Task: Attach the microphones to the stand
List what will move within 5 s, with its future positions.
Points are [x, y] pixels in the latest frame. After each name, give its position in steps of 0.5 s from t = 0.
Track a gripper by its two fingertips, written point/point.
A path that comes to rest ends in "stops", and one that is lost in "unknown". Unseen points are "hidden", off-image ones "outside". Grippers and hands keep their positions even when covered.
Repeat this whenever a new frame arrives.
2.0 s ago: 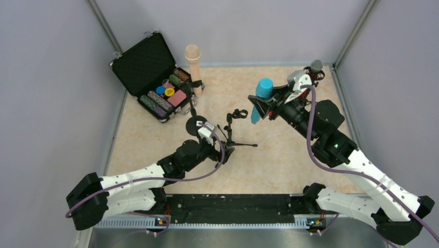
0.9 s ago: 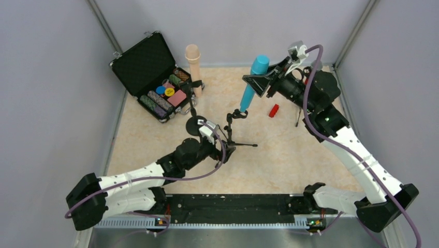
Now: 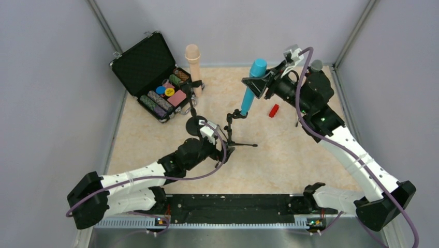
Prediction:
blue microphone: [253, 86] [251, 86] [250, 87] [249, 88] [250, 89] [250, 91] [246, 98] [248, 100] [250, 101] [249, 100] [246, 100]
robot's left gripper: [218, 137]/[234, 147] [218, 137]/[234, 147] [218, 136]/[234, 146] [217, 136]/[233, 146] [216, 135]/[232, 145] [216, 135]/[232, 145] [214, 134]/[231, 143] [215, 139]/[231, 149] [216, 137]/[231, 147] [217, 124]/[234, 137] [222, 118]/[237, 132]
robot's right gripper: [244, 78]/[250, 73] [241, 79]/[248, 74] [239, 81]/[245, 76] [238, 84]/[243, 78] [237, 85]/[242, 79] [237, 89]/[242, 83] [232, 110]/[235, 106] [233, 113]/[237, 108] [236, 116]/[244, 109] [238, 113]/[242, 110] [236, 114]/[240, 110]

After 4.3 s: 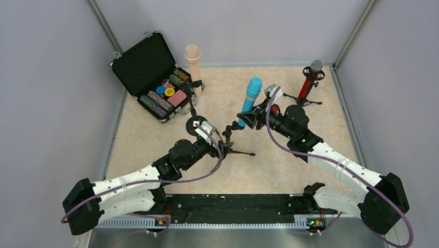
blue microphone: [250, 100] [247, 100] [244, 100] [240, 99] [245, 94] [250, 89] [254, 86] [259, 83] [263, 81] stops
black tripod stand with clip: [230, 144] [229, 143] [229, 143] [228, 142] [231, 140] [235, 139] [236, 137] [235, 135] [234, 134] [233, 132] [234, 130]
robot's left gripper: [217, 129]/[233, 142] [221, 118]/[237, 133] [227, 121]/[236, 131] [225, 124]/[231, 130] [226, 122]/[232, 128] [235, 117]/[240, 124] [238, 116]/[243, 122] [237, 111]/[242, 117] [242, 108]/[246, 116] stops
robot's right gripper: [239, 113]/[242, 110] [237, 113]/[241, 110] [237, 114]/[241, 110] [241, 126]/[253, 117] [239, 145]/[247, 132] [229, 149]/[234, 137] [231, 141]/[232, 139] [230, 142]/[231, 140] [230, 140]/[231, 138] stops

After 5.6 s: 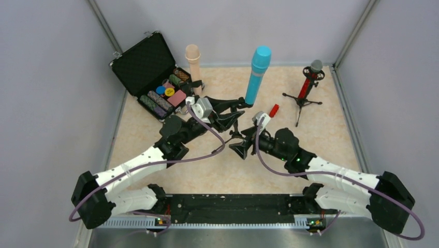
robot's left gripper: [238, 100]/[244, 109] [245, 100]/[250, 107] [244, 99]/[250, 106] [239, 95]/[251, 106] [232, 95]/[248, 110] [223, 113]/[237, 127] [192, 133]/[210, 138] [169, 132]/[186, 129] [151, 129]/[169, 124] [149, 128]/[168, 124] [148, 119]/[167, 115]
robot's right gripper: [229, 145]/[240, 132] [242, 141]/[254, 130] [244, 144]/[256, 133] [245, 143]/[258, 133] [244, 143]/[257, 134] [243, 141]/[253, 135] [259, 131]/[269, 131] [266, 130]/[280, 131] [280, 129]/[299, 131] [290, 127]/[311, 128] [292, 122]/[312, 122]

